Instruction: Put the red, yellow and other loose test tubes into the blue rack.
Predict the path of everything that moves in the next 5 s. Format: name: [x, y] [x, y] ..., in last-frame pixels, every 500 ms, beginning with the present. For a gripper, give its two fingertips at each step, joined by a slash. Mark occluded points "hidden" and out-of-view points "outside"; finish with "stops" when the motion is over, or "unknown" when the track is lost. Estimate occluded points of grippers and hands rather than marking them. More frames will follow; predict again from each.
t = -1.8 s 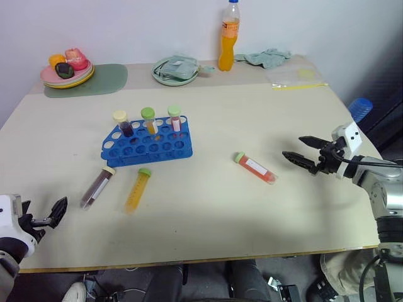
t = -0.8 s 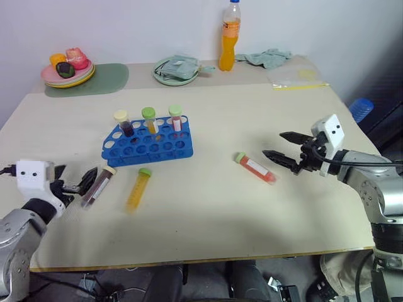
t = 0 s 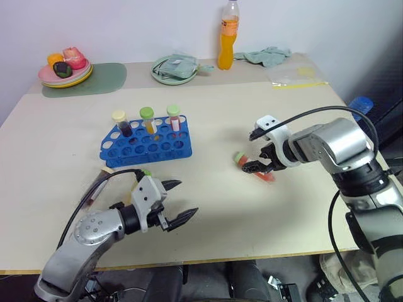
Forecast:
red test tube with light green cap: [256, 168] [250, 164] [198, 139] [169, 126] [171, 127] [171, 128] [176, 134] [179, 138] [175, 138] [175, 138] [179, 138]
yellow test tube with green cap: [137, 191] [137, 191] [137, 191] [137, 191] [137, 191] [137, 191] [137, 191] [137, 191] [134, 192] [129, 191] [123, 187]
left gripper: [182, 182]/[198, 208] [183, 183]/[201, 209] [139, 167]/[163, 181] [110, 158]/[139, 164] [109, 159]/[138, 164] [111, 159]/[140, 164] [111, 158]/[139, 164] [106, 160]/[134, 167] [116, 169]/[139, 179] [124, 177]/[141, 186] [124, 181]/[133, 184]
right gripper: [242, 168]/[259, 155] [243, 164]/[253, 158] [190, 138]/[201, 132] [160, 122]/[172, 117] [163, 123]/[175, 118] [164, 125]/[175, 119] [161, 128]/[178, 117] [164, 126]/[185, 108] [186, 162]/[196, 135] [197, 189]/[200, 157] [195, 193]/[198, 160]

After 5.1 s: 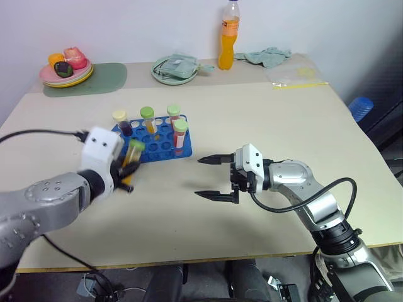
yellow test tube with green cap: [130, 164] [142, 131] [150, 130] [155, 130] [153, 139] stops
dark brown test tube with cream cap: hidden [101, 185] [101, 185] [101, 185] [101, 185] [97, 187] [95, 188] [95, 188] [109, 159] [107, 127] [117, 129]
left gripper: [128, 160]/[139, 164] [136, 124]/[149, 124] [143, 123]/[156, 121] [147, 122]/[160, 121] [139, 126]/[167, 127] [88, 130]/[121, 130] [75, 156]/[104, 164] [91, 179]/[107, 186] [104, 153]/[117, 156] [100, 122]/[114, 120] [110, 122]/[123, 120]
right gripper: [195, 193]/[197, 161] [189, 189]/[194, 158] [188, 187]/[195, 158] [188, 188]/[195, 159] [188, 187]/[195, 159] [187, 188]/[194, 159] [186, 191]/[191, 162] stops

